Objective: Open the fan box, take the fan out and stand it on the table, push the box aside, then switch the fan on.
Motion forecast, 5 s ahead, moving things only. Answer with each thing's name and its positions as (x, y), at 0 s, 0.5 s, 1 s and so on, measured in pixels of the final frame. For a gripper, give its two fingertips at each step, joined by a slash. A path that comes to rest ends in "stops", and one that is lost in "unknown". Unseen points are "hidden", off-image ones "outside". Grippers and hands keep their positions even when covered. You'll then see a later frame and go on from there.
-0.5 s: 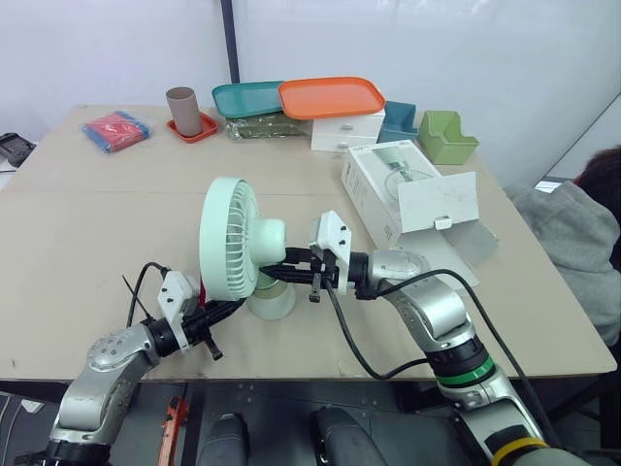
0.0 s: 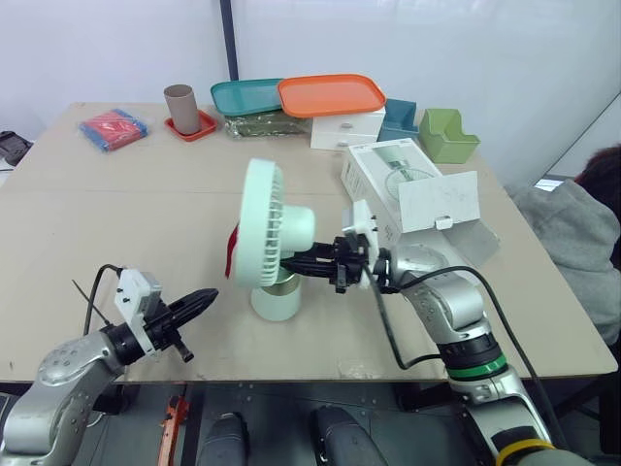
mint green desk fan: (273, 239) (264, 240) (255, 241) (257, 244) stops
left gripper: (215, 289)/(217, 293) (224, 288)/(226, 292) (232, 287)/(234, 291) (231, 291)/(234, 295) (240, 295)/(242, 299) stops
right gripper: (278, 263)/(284, 250) (272, 263)/(278, 251) (265, 263)/(272, 251) (266, 266)/(273, 253) stops

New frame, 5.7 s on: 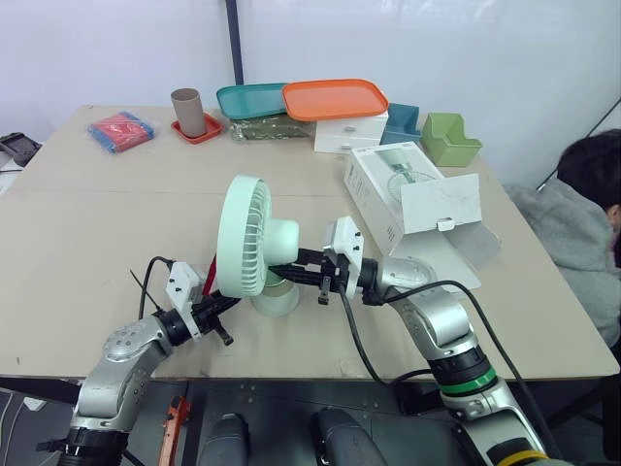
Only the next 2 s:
mint green desk fan: (257, 247) (294, 219) (286, 202) (263, 184) (258, 179)
left gripper: (244, 292)/(245, 296) (223, 276)/(226, 280) (217, 265)/(231, 275) (211, 260)/(246, 281) (213, 259)/(254, 282)
right gripper: (268, 268)/(274, 256) (303, 264)/(309, 249) (295, 243)/(304, 229) (268, 209)/(282, 195) (261, 205)/(279, 186)

